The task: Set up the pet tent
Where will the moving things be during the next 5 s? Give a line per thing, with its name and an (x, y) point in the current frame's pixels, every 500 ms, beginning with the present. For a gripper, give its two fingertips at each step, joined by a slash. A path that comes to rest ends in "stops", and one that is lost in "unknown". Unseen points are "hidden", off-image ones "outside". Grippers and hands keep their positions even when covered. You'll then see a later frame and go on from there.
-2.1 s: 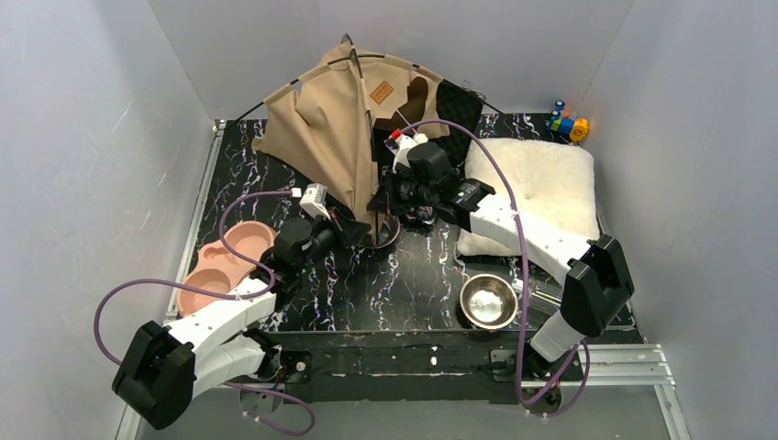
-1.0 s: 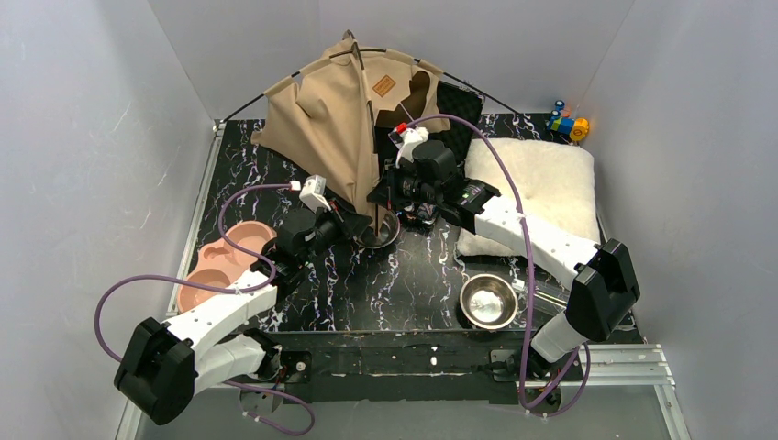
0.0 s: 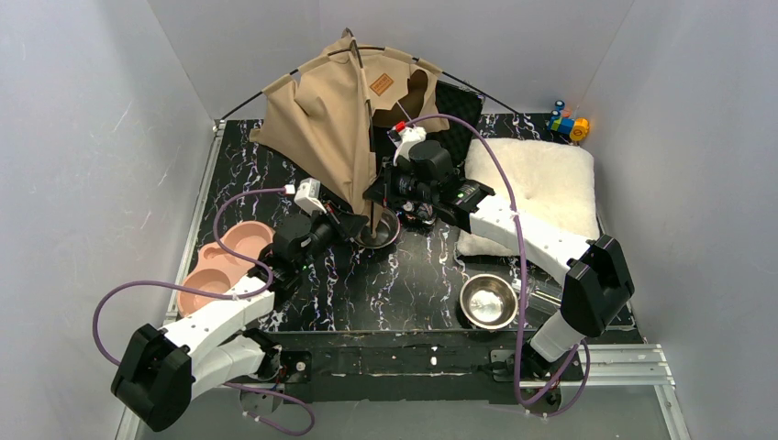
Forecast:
tan fabric pet tent: (350, 125) (349, 124) (349, 124) (350, 123) (350, 122) (348, 122) (346, 121) (346, 120) (350, 127) (353, 141) (353, 163)
robot's left gripper: (368, 221)/(368, 221) (366, 219)/(366, 219) (366, 218)/(366, 218) (367, 217)/(367, 217) (369, 215)/(369, 215) (368, 213)/(368, 213) (368, 210)/(368, 210) (370, 208)/(370, 208) (374, 217)/(374, 217) (377, 232)/(377, 232) (349, 274)/(373, 262)
robot's right gripper: (368, 189)/(368, 189) (366, 186)/(366, 186) (365, 184)/(366, 184) (371, 182)/(371, 182) (370, 178)/(370, 178) (367, 172)/(368, 172) (367, 167)/(367, 167) (370, 166)/(370, 165) (378, 178)/(378, 178) (380, 197)/(396, 194) (392, 224)/(415, 216)

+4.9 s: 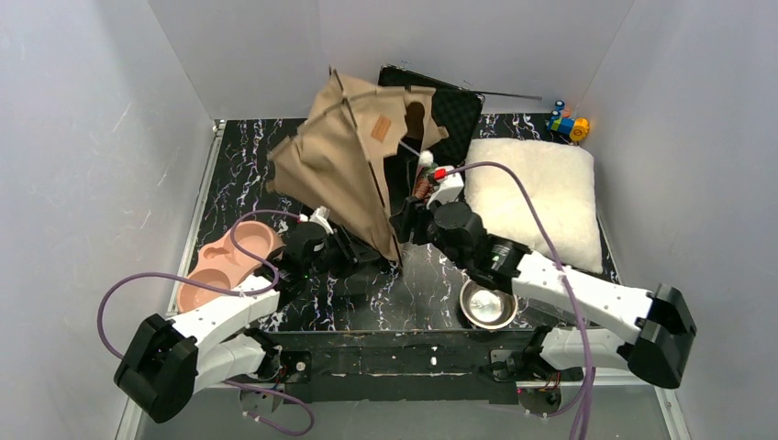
tan fabric pet tent: (354, 160) (350, 170) (351, 170) (354, 170) (368, 176) (387, 184) (406, 193) (414, 194) (419, 190) (421, 185) (423, 184)
stainless steel bowl: (489, 300) (489, 300) (489, 300) (489, 300) (489, 300) (489, 300) (489, 300) (489, 296) (494, 288) (498, 283) (499, 281)
robot's left gripper: (371, 262)/(378, 256) (327, 259)/(356, 253) (266, 200)/(302, 195) (240, 205)/(279, 196) (235, 182)/(278, 185) (307, 209)/(333, 224) (334, 249)/(339, 251) (353, 249)/(353, 249) (387, 243)/(387, 243) stops
robot's right gripper: (391, 217)/(415, 213) (385, 223)/(409, 213) (351, 211)/(377, 199) (362, 192)/(362, 192) (417, 170)/(418, 169) (463, 187)/(464, 187) (462, 197)/(463, 197) (454, 203)/(488, 190) (398, 221)/(418, 224) (373, 214)/(382, 220) (373, 221)/(378, 224)

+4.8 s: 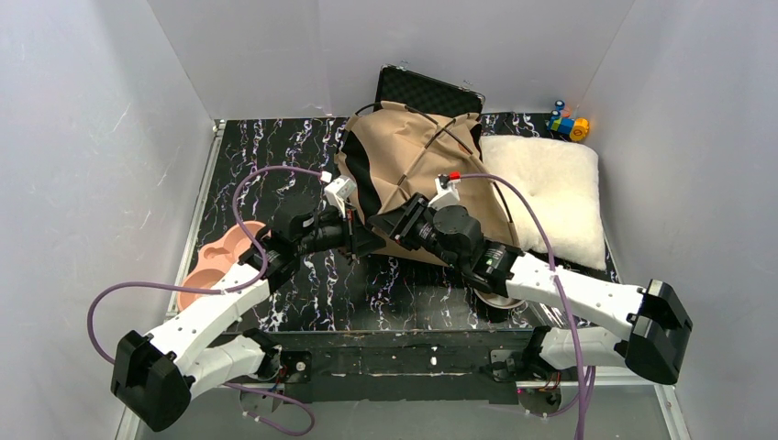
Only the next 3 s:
tan fabric pet tent: (422, 185) (424, 182) (427, 179) (431, 176) (435, 174) stops
robot's left gripper: (386, 243)/(386, 243) (381, 246)/(385, 249) (366, 252)/(380, 264) (378, 261)/(383, 264) (389, 256)/(389, 256) (395, 247)/(395, 247) (397, 247)/(397, 247)
robot's right gripper: (371, 218)/(379, 223) (376, 220)/(376, 221) (392, 213)/(392, 213) (399, 214)/(399, 214) (401, 211)/(411, 215) (390, 227)/(403, 232) (387, 229)/(394, 231)

